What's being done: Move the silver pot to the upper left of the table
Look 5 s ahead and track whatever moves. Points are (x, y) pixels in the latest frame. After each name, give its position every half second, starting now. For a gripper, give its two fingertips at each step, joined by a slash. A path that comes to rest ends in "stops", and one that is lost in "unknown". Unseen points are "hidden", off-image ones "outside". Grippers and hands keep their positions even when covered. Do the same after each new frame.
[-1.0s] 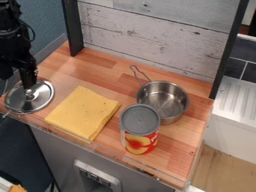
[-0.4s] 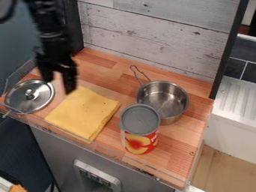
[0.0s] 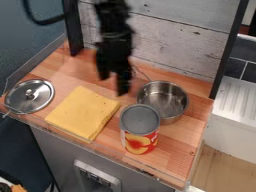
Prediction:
silver pot with wire handle: (162, 101) (166, 104) (169, 107) (171, 108) (171, 108) (169, 105) (150, 90) (131, 76) (116, 68) (107, 70) (99, 71)
black robot gripper: (122, 95)/(104, 79) (143, 104)/(125, 87) (164, 114)/(147, 94) (170, 107)/(154, 89) (178, 90)/(164, 74) (167, 97)/(161, 89) (145, 85)/(140, 79) (122, 73)/(118, 69) (105, 66)/(100, 62) (96, 65)/(87, 59) (87, 65)/(74, 57)

